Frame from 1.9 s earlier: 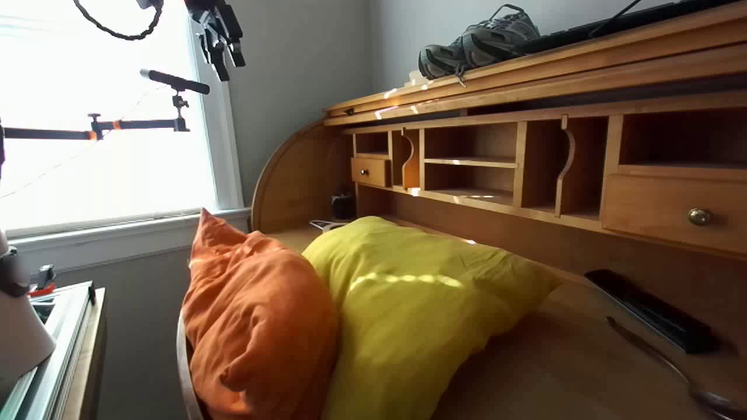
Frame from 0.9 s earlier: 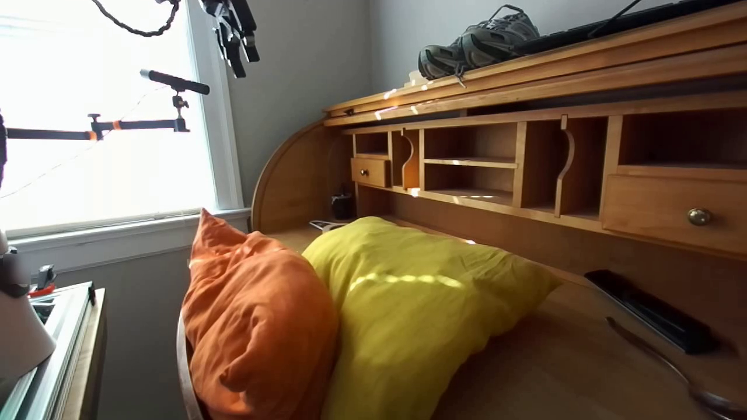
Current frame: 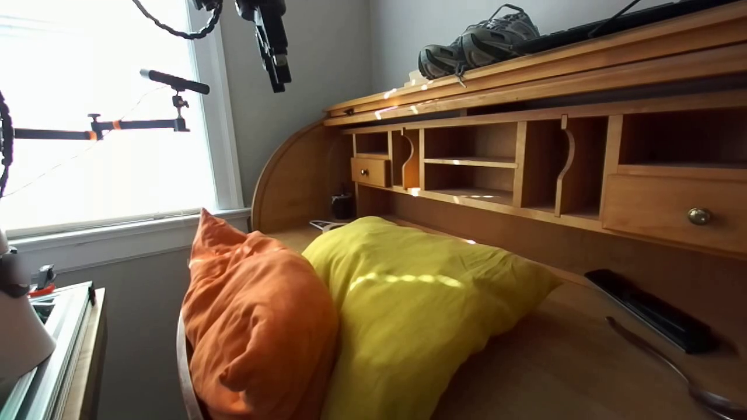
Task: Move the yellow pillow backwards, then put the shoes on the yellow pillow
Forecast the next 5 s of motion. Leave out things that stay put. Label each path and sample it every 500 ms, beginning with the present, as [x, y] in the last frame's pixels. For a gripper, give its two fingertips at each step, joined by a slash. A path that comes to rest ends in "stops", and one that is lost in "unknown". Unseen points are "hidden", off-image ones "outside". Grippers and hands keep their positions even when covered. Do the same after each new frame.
gripper: [286, 83]/[280, 93] [289, 115]/[276, 117] [288, 124]/[274, 126] [289, 136]/[274, 135] [294, 167]/[272, 161] [319, 186]/[288, 181] [351, 203]/[317, 200] [361, 229]/[328, 223] [368, 248]/[339, 236] [365, 261]/[352, 255] [369, 250]/[368, 249]

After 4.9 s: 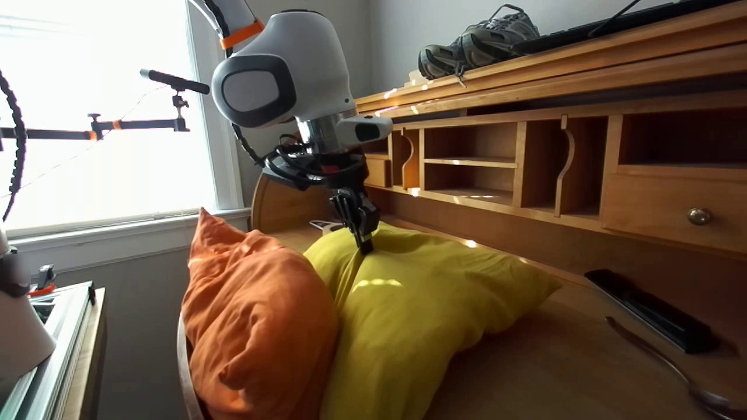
yellow pillow: [411, 310] [411, 304] [412, 290] [416, 272] [422, 260] [424, 259] [419, 256] [419, 251] [429, 253] [428, 253] [420, 263]
orange pillow: [259, 324] [260, 322] [264, 322] [273, 326] [283, 332] stops
gripper: [367, 252]/[366, 252] [380, 234]/[379, 234] [390, 217]/[389, 217] [407, 193]/[406, 193] [426, 181]/[425, 181] [428, 183]/[427, 183] [415, 183]/[415, 182] [415, 170]/[414, 170] [428, 168]/[427, 167] [412, 172]/[412, 171] [407, 169]/[406, 167]

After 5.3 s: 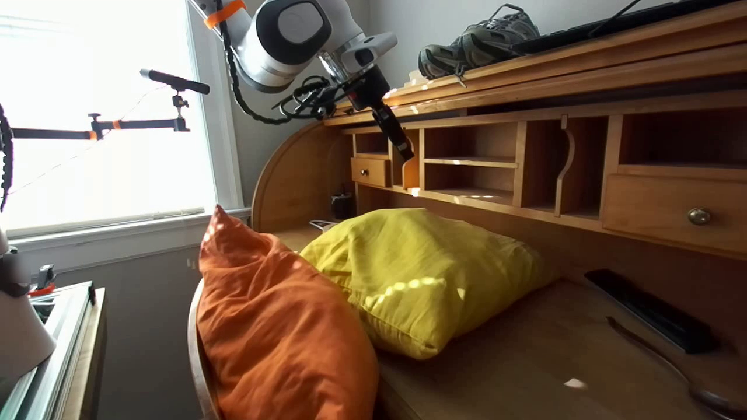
gripper: [410, 158]/[405, 153] [408, 127]/[395, 122] [397, 100]/[382, 101] [389, 57]/[373, 69] [396, 24]/[378, 46] [412, 6]/[389, 31] [430, 16]/[402, 39] [433, 39]/[420, 47] [431, 45]/[430, 45] [432, 53]/[431, 53] [435, 68]/[434, 68]

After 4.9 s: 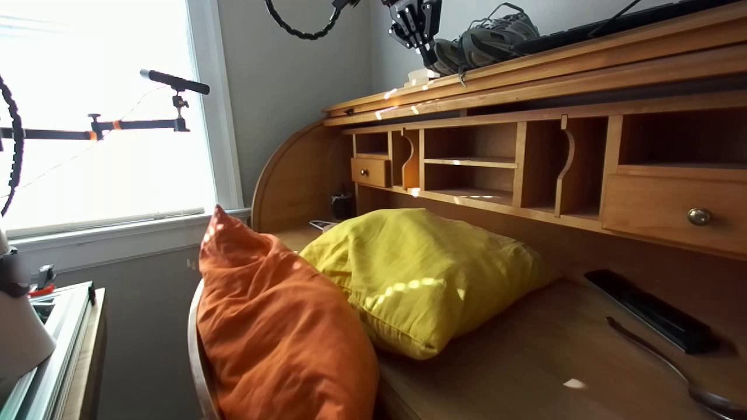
gray and blue sneaker: [460, 52] [459, 52] [458, 52] [458, 52] [458, 52] [457, 52] [453, 51] [425, 81] [367, 181] [336, 234] [336, 234]
gripper: [434, 63]/[434, 63] [420, 62]/[420, 62] [398, 35]/[398, 35] [412, 28]/[411, 29] [432, 26]/[432, 26] [447, 34]/[447, 34] [448, 48]/[448, 48] [445, 66]/[445, 67] [447, 80]/[446, 81] [447, 64]/[447, 65] [438, 29]/[438, 29]

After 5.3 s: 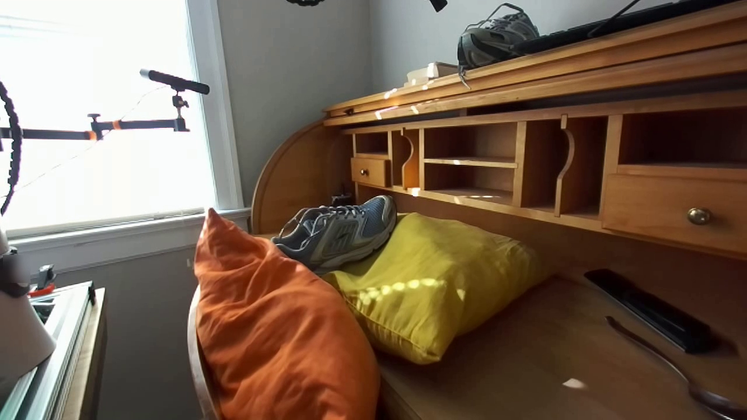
gripper: [444, 7]/[444, 8] [462, 1]/[461, 2] [468, 22]/[467, 22] [473, 27]/[472, 27] [478, 33]/[478, 33] [477, 60]/[477, 60] [459, 30]/[458, 31] [456, 10]/[455, 10] [473, 17]/[473, 17] [489, 29]/[489, 29] [502, 36]/[502, 36]

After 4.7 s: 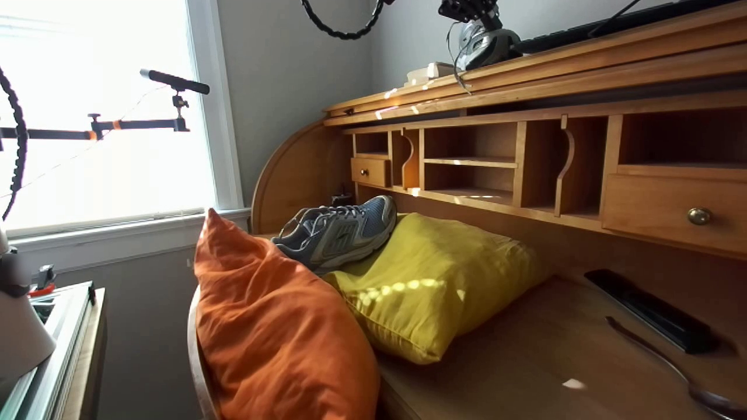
gray and blue sneaker: [488, 44] [483, 42] [473, 40] [460, 79] [458, 110] [459, 119] [444, 142] [451, 179] [456, 192] stops
gripper: [499, 31]/[498, 31] [502, 40]/[502, 40] [502, 46]/[502, 46] [502, 47]/[502, 47] [491, 55]/[491, 56] [485, 62]/[485, 62] [464, 86]/[463, 86] [441, 103]/[441, 103] [426, 94]/[426, 94] [418, 89]/[415, 91] [411, 91]/[393, 99]

